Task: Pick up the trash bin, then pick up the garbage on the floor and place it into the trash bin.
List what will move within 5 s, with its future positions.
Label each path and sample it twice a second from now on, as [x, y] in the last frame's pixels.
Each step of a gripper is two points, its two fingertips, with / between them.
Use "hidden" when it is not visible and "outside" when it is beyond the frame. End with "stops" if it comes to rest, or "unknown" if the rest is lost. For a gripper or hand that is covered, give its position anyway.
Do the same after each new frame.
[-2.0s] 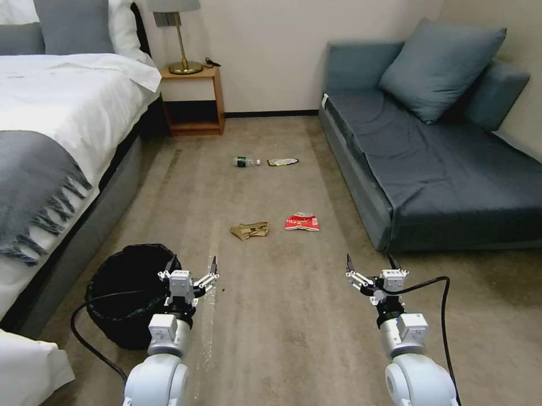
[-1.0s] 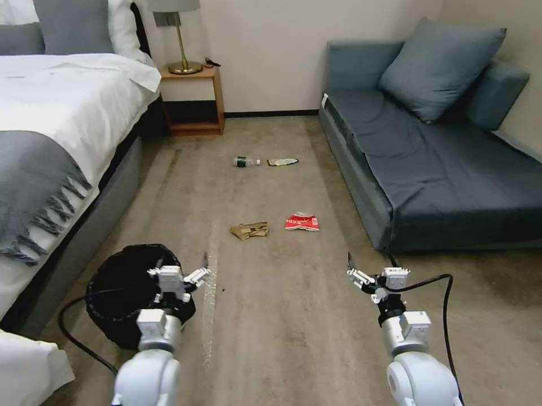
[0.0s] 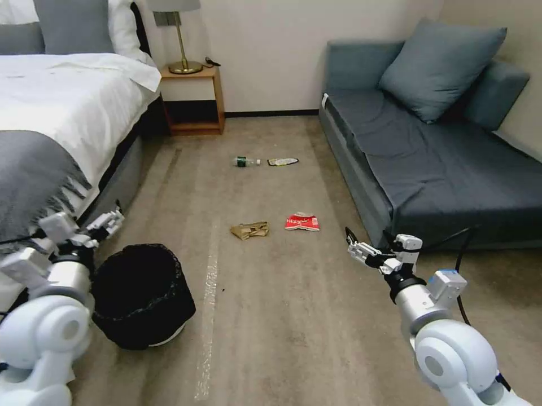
robot's left gripper: [77, 219]/[117, 202] [73, 235]/[119, 223] [58, 275]/[101, 260] [69, 293]/[107, 275] [75, 298]/[110, 278] [87, 307]/[119, 287] [99, 313]/[126, 294] [110, 309]/[120, 303] [92, 309]/[99, 305] [82, 299]/[85, 298] [74, 287]/[77, 285]
robot's right gripper: [385, 232]/[348, 229] [371, 237]/[336, 234] [374, 239]/[339, 236] [374, 243]/[339, 239] [377, 245]/[343, 241] [379, 247]/[345, 244] [379, 249]/[345, 245] [379, 241]/[345, 236] [373, 250]/[340, 245] [372, 252]/[338, 247] [368, 253]/[335, 249]

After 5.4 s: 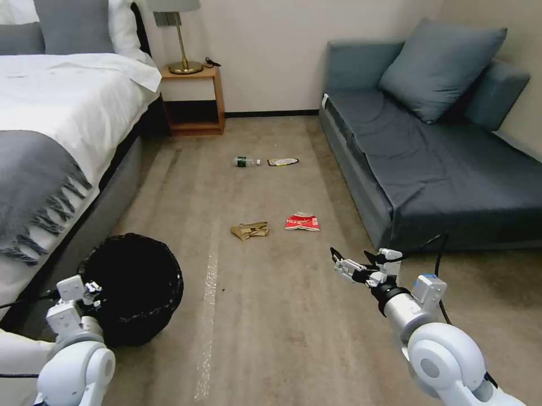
black-lined trash bin: [130, 289] [134, 283] [131, 281] [130, 280] [131, 279] [131, 279] [132, 279] [133, 277] [134, 278] [128, 285] [130, 289]
crumpled brown paper bag: [250, 230] [250, 230] [249, 236] [248, 247] [247, 261] [245, 275] [243, 295] [242, 310] [241, 319] stops
red snack wrapper: [302, 222] [302, 223] [303, 228] [304, 238] [305, 251] [306, 264] [308, 283] [310, 297] [312, 305] stops
clear plastic bottle with green label: [246, 162] [246, 162] [246, 165] [245, 171] [244, 178] [243, 185] [241, 195] [240, 202] stops
robot's left gripper: [83, 278]/[86, 277] [89, 272]/[92, 271] [83, 270]/[86, 269] [86, 270]/[89, 269] [85, 270]/[88, 268] [85, 269]/[87, 268] [86, 269]/[89, 268] [86, 268]/[89, 267] [88, 265]/[91, 264] [79, 275]/[82, 274] [81, 279]/[84, 278]
robot's right gripper: [366, 253]/[333, 249] [360, 250]/[328, 247] [359, 252]/[327, 249] [358, 255]/[326, 253] [355, 259]/[323, 257] [354, 261]/[322, 259] [352, 264]/[320, 262] [348, 268]/[317, 267] [319, 252]/[291, 261] [258, 260]/[240, 283] [244, 295]/[232, 323]

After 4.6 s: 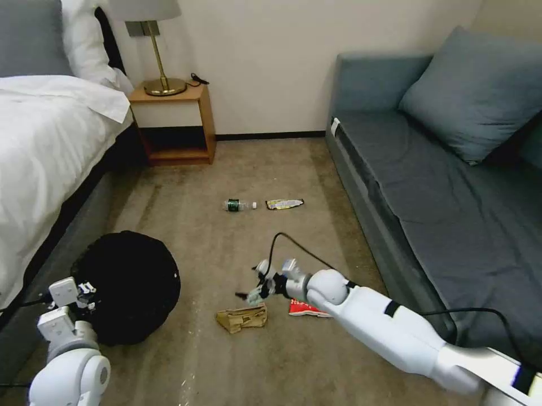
black-lined trash bin: [126, 287] [130, 289] [131, 288] [134, 293] [132, 294] [139, 291] [144, 287] [144, 281] [146, 281] [146, 279] [151, 283]
crumpled brown paper bag: [241, 319] [241, 319] [241, 319] [240, 321] [243, 299] [181, 272] [134, 255] [131, 274] [142, 302] [143, 300] [147, 304]
robot's left gripper: [78, 276]/[81, 275] [81, 280]/[84, 279] [82, 280]/[84, 279] [85, 284]/[88, 283] [82, 286]/[85, 285] [87, 285]/[90, 284] [99, 276]/[102, 274] [99, 273]/[102, 272] [99, 272]/[102, 271] [99, 269]/[102, 268] [103, 273]/[106, 272]
robot's right gripper: [253, 268]/[237, 293] [242, 297]/[231, 325] [240, 304]/[233, 324] [241, 315]/[240, 319] [244, 286]/[244, 286] [206, 239]/[206, 239] [131, 252]/[131, 252] [144, 264]/[137, 269] [194, 250]/[175, 268] [279, 273]/[262, 297] [321, 284]/[305, 305]

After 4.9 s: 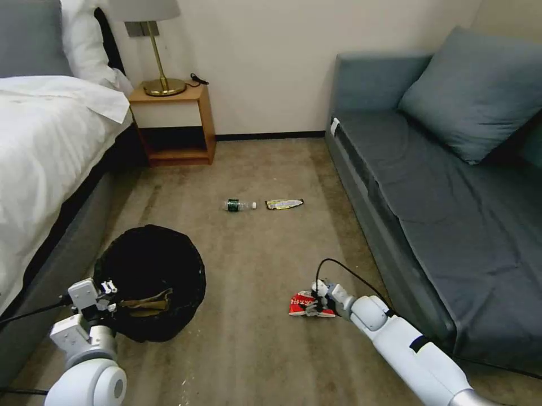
black-lined trash bin: [150, 282] [157, 287] [158, 292] [159, 297] [161, 297] [165, 290] [165, 285] [162, 280] [160, 274] [160, 270] [161, 269]
crumpled brown paper bag: [146, 304] [152, 308] [152, 313] [152, 318] [154, 317] [157, 309] [157, 304] [155, 299] [153, 293] [154, 289] [154, 287]
red snack wrapper: [312, 305] [312, 305] [282, 286] [253, 268] [200, 250] [166, 261] [161, 284] [165, 292] [163, 286] [164, 283] [164, 281]
robot's left gripper: [103, 273]/[106, 272] [110, 277]/[113, 276] [110, 280]/[113, 279] [112, 290]/[115, 289] [115, 288]/[118, 287] [121, 279]/[124, 278] [121, 274]/[124, 273] [118, 272]/[120, 271] [117, 265]/[119, 264] [118, 261]/[120, 260] [120, 260]/[122, 259]
robot's right gripper: [316, 282]/[300, 304] [316, 289]/[306, 303] [310, 302]/[309, 304] [286, 283]/[286, 283] [200, 245]/[200, 245] [161, 255]/[161, 255] [162, 260]/[156, 267] [184, 228]/[162, 244] [262, 219]/[236, 226] [290, 231]/[265, 237] [293, 235]/[269, 242]

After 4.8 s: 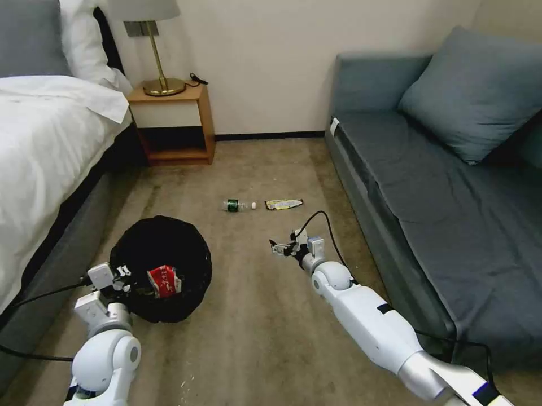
black-lined trash bin: [161, 269] [161, 269] [161, 268] [160, 270] [160, 271] [158, 270] [156, 269] [147, 267] [142, 259] [143, 260] [145, 263]
crumpled brown paper bag: [154, 288] [154, 287] [154, 287] [154, 289] [154, 289] [153, 289] [150, 288] [141, 286] [137, 278] [138, 279] [139, 282]
red snack wrapper: [164, 282] [164, 281] [164, 281] [164, 283] [163, 283] [162, 283] [159, 282] [151, 280] [148, 271] stops
clear plastic bottle with green label: [239, 206] [238, 211] [237, 217] [235, 230] [233, 247] [231, 262] [230, 273] stops
robot's left gripper: [118, 259]/[121, 258] [119, 258]/[122, 257] [119, 258]/[122, 257] [119, 261]/[122, 260] [118, 260]/[121, 259] [118, 261]/[120, 260] [113, 259]/[115, 258] [104, 260]/[106, 259] [99, 249]/[101, 248] [99, 252]/[102, 251] [101, 255]/[104, 254]
robot's right gripper: [295, 234]/[271, 240] [291, 236]/[267, 243] [289, 237]/[265, 245] [289, 240]/[265, 247] [289, 241]/[265, 249] [287, 241]/[264, 250] [279, 236]/[256, 248] [256, 233]/[237, 249] [245, 235]/[229, 255] [244, 246]/[228, 266] [245, 248]/[229, 268]

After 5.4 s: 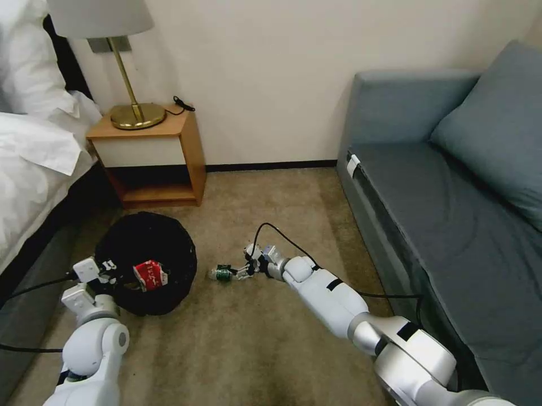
clear plastic bottle with green label: [230, 273] [230, 277] [229, 282] [229, 289] [227, 297] [226, 306] stops
robot's right gripper: [245, 249]/[229, 269] [245, 249]/[229, 270] [244, 249]/[228, 270] [244, 251]/[229, 271] [244, 252]/[229, 273] [243, 254]/[228, 275] [227, 269]/[212, 292] [223, 286]/[209, 312] [234, 292]/[223, 318] [244, 292]/[235, 318] [240, 301]/[236, 314]

